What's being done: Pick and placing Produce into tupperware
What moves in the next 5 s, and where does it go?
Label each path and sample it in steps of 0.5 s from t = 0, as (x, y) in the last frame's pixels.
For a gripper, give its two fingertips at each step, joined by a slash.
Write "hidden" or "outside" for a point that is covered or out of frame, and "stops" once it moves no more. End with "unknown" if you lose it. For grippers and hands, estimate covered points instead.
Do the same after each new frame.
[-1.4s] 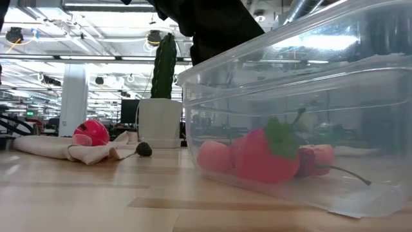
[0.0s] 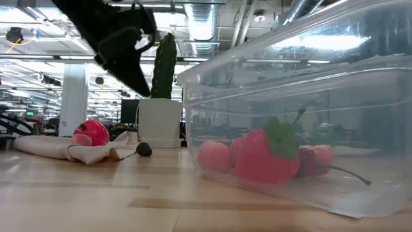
robot's left gripper: (147, 95)/(149, 95) (138, 107)/(143, 108) (139, 110)/(144, 110) (140, 122)/(145, 120) (141, 122)/(148, 119) (142, 139)/(147, 139) (144, 142)/(150, 143) (144, 149)/(150, 151) (147, 153)/(150, 154) (147, 153)/(150, 153) (169, 144)/(172, 142)

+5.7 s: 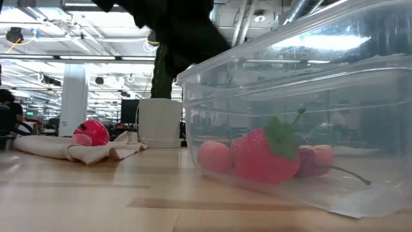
large red strawberry: (267, 154) (267, 154) (267, 154) (297, 156) (326, 157) (338, 158) stops
small pink peach: (316, 160) (316, 160) (316, 160) (289, 161) (262, 162) (252, 162) stops
robot's left gripper: (228, 64)/(231, 53) (241, 52)/(243, 37) (245, 55)/(249, 38) (251, 44)/(256, 15) (189, 33)/(194, 19) (115, 68)/(121, 63) (82, 91)/(87, 85) (77, 110)/(81, 103) (72, 136)/(77, 133) (73, 141)/(77, 140) (77, 138)/(82, 137)

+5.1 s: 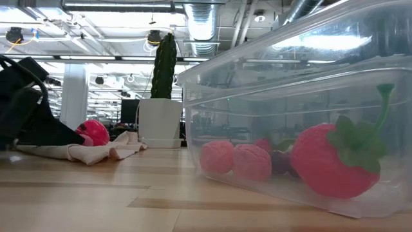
small pink peach: (83, 142) (84, 142) (91, 138) (124, 86) (158, 35) (213, 14) (228, 47) (232, 92) (237, 137) (238, 146) (238, 146)
small pink peach: (252, 162) (252, 162) (252, 162) (252, 162) (252, 162) (252, 162) (254, 163) (257, 164) (259, 164) stops
robot's left gripper: (78, 141)/(84, 140) (82, 142)/(87, 141) (89, 136)/(93, 135) (106, 101)/(109, 99) (157, 31)/(161, 27) (219, 7)/outside (228, 36)/(230, 24) (230, 30)/(234, 12) outside outside outside
robot's right gripper: (349, 65)/(332, 75) (349, 65)/(332, 75) (349, 65)/(332, 75) (349, 65)/(332, 75) (349, 65)/(332, 75) (349, 65)/(332, 75) (349, 65)/(332, 75) (349, 65)/(332, 75) (349, 65)/(332, 75) (345, 64)/(330, 74) (334, 14)/(323, 38)

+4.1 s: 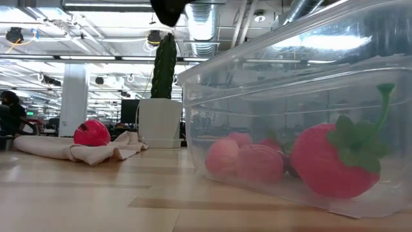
robot's left gripper: outside outside outside outside outside outside outside outside stops
robot's right gripper: (349, 65)/(332, 75) (342, 60)/(328, 72) (328, 18)/(320, 42) (305, 54)/(311, 68) (296, 58)/(310, 63) (305, 82)/(328, 85) (299, 81)/(320, 85) (301, 89)/(320, 92) (306, 112)/(328, 114) (310, 139)/(332, 134) (309, 148)/(329, 140)

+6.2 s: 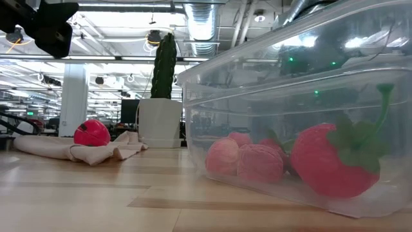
green toy watermelon: hidden (313, 111) (276, 73) (254, 36) hidden (269, 23) (270, 38) (283, 117) (286, 135) stops
large red strawberry: (338, 158) (338, 158) (338, 158) (338, 158) (338, 158) (338, 158) (338, 158) (352, 161) (356, 163) stops
small pink peach: (223, 157) (223, 157) (223, 157) (223, 157) (223, 157) (223, 157) (223, 157) (214, 151) stops
small pink peach: (260, 164) (260, 164) (260, 164) (260, 164) (260, 164) (260, 164) (260, 164) (234, 160) (228, 159) stops
robot's left gripper: (77, 5)/outside (78, 5)/outside (78, 5)/outside (80, 7)/outside (81, 8)/outside (81, 7)/outside (81, 7)/outside (81, 7)/outside (85, 20)/outside (95, 33)/(84, 13) (98, 44)/(93, 26)
robot's right gripper: (303, 146)/(321, 139) (293, 133)/(310, 126) (259, 94)/(276, 95) (248, 32)/(261, 51) outside/(272, 1) (263, 3)/(270, 51) (265, 29)/(274, 73) (266, 31)/(275, 77) (259, 28)/(268, 70) outside/(316, 23) outside/(362, 22)

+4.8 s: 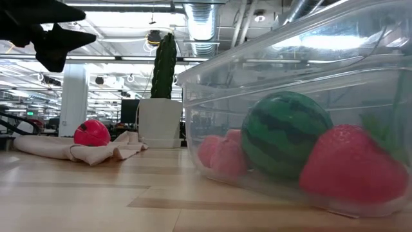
robot's left gripper: (96, 36)/(87, 17) (99, 52)/(95, 30) (100, 47)/(91, 15) (100, 32)/(105, 10) (117, 30)/(124, 9) (87, 71)/(106, 62) (81, 93)/(101, 78) (84, 103)/(107, 95) (85, 122)/(107, 120) (81, 129)/(102, 130) (83, 129)/(104, 130)
robot's right gripper: outside/(350, 22) outside/(364, 21) outside/(363, 19) outside/(378, 26) stops

